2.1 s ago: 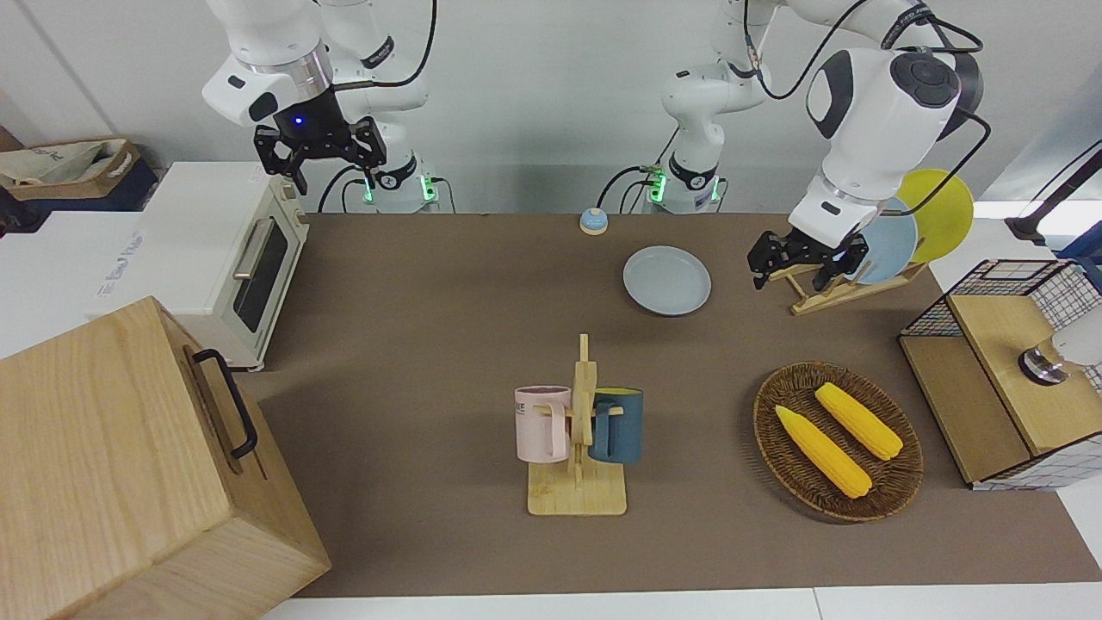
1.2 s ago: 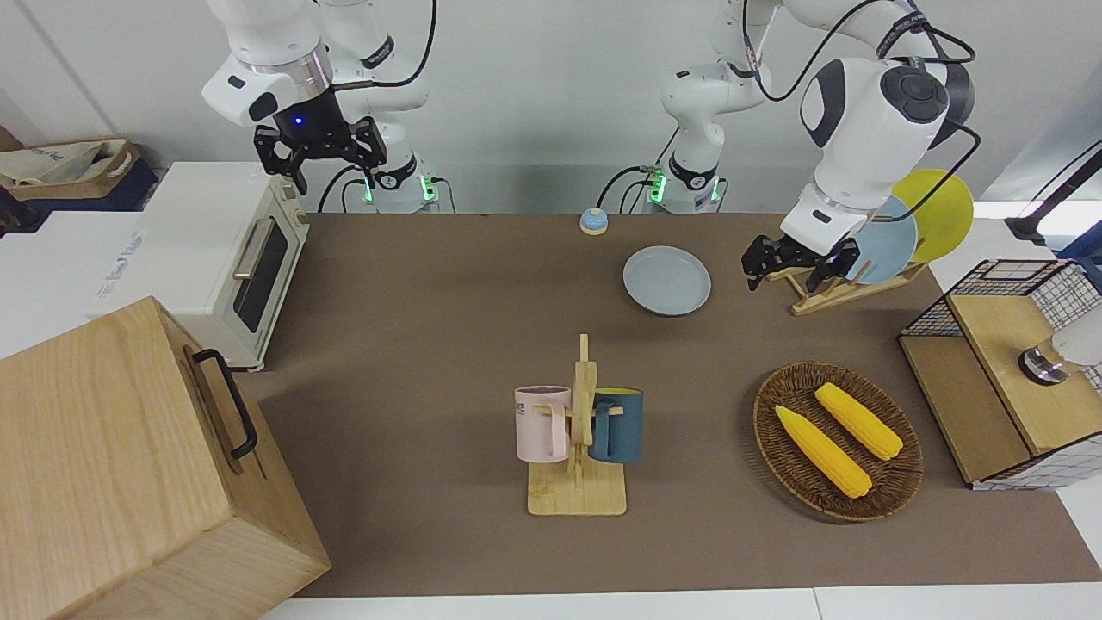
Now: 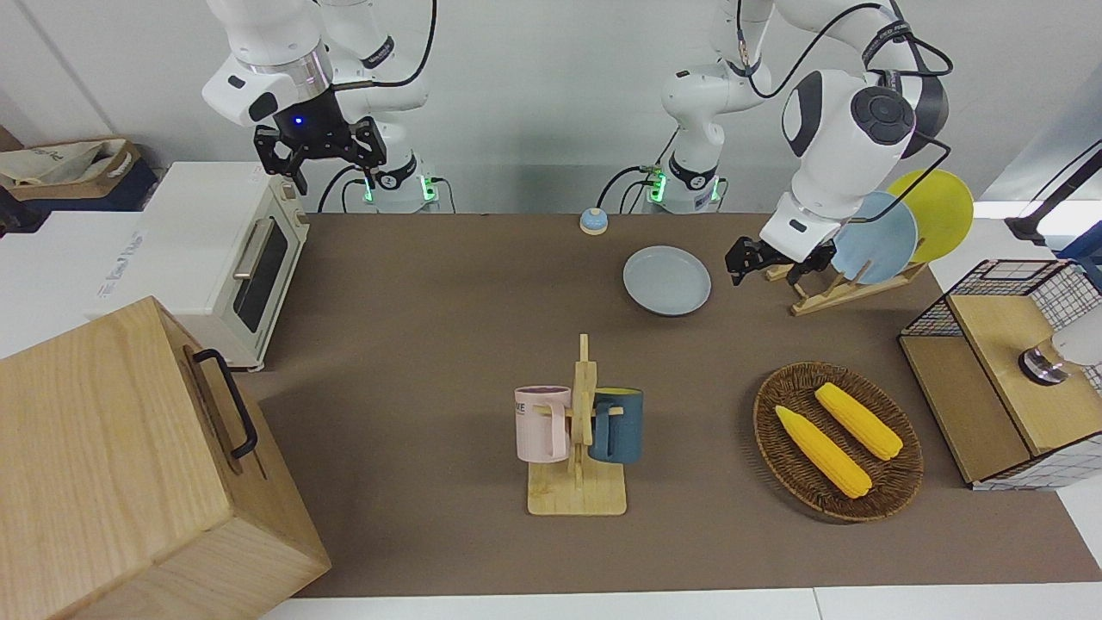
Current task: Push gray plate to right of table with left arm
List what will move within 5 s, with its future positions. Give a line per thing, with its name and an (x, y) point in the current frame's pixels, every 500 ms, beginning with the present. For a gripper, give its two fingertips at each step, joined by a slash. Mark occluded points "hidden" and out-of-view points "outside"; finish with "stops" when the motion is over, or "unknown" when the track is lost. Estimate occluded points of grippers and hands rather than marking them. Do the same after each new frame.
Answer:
robot's left gripper: (738, 282)/(789, 281) (726, 279)/(776, 278) (711, 277)/(757, 275) (694, 279)/(738, 279) (688, 284)/(731, 285) (687, 286)/(729, 288) (683, 288)/(725, 290) (677, 293)/(718, 296) (688, 299)/(705, 301) (692, 300)/(699, 300) (692, 300)/(696, 300)

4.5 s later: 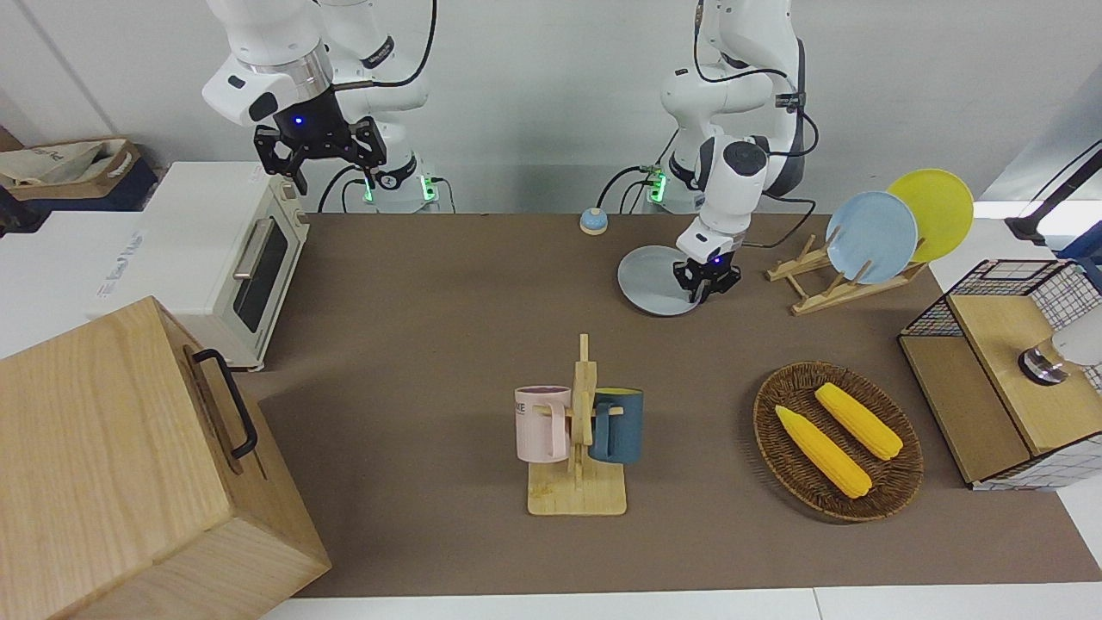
gray plate: (661, 281) (646, 285) (631, 290) (616, 294) (584, 294) (551, 297) (523, 300) (495, 302) stops
robot's left gripper: (692, 300)/(699, 300) (692, 300)/(697, 300) (679, 300)/(683, 300) (651, 300)/(656, 299) (622, 296)/(626, 296) (593, 293)/(596, 293) (558, 297)/(562, 297) (533, 299)/(537, 298) (526, 302)/(538, 300) (520, 303)/(561, 294) (571, 315)/(617, 305)

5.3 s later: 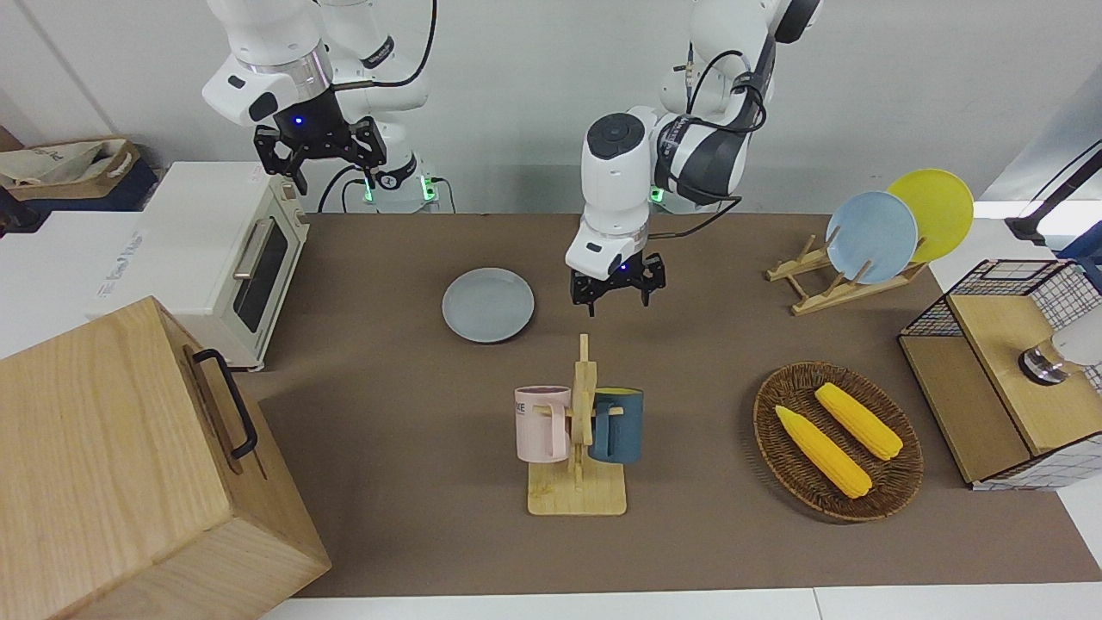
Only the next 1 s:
robot's left gripper: (610, 312)/(660, 304) (704, 293)/(758, 290) (792, 279)/(843, 278)

